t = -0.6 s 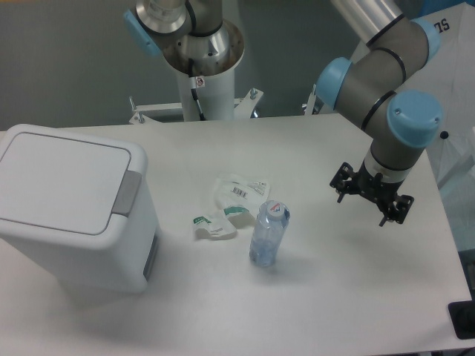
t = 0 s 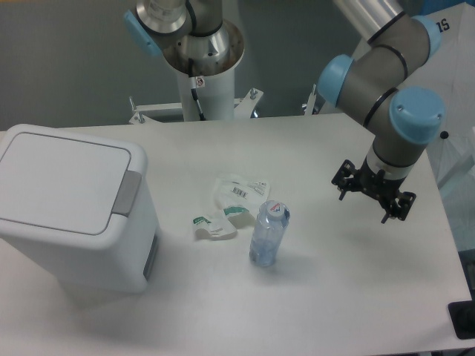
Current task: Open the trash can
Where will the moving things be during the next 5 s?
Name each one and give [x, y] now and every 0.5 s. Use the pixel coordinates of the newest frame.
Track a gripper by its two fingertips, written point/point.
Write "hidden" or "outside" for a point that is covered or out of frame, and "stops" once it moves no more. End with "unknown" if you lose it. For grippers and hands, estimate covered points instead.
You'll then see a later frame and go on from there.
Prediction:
white trash can lid: [61, 182] [61, 182] [61, 182] [61, 182] [61, 182] [61, 182] [61, 182] [54, 177] [29, 159] [7, 149] [7, 151]
gripper: [382, 221]/[343, 200] [382, 197]/[340, 179] [344, 179]/[298, 161] [302, 196]/[249, 180] [246, 208]/[192, 190] [205, 214]/[152, 194] [184, 220]/[131, 200] [184, 222]/[132, 203] [184, 222]/[131, 203] [185, 221]/[131, 201] [260, 226]/[205, 211]

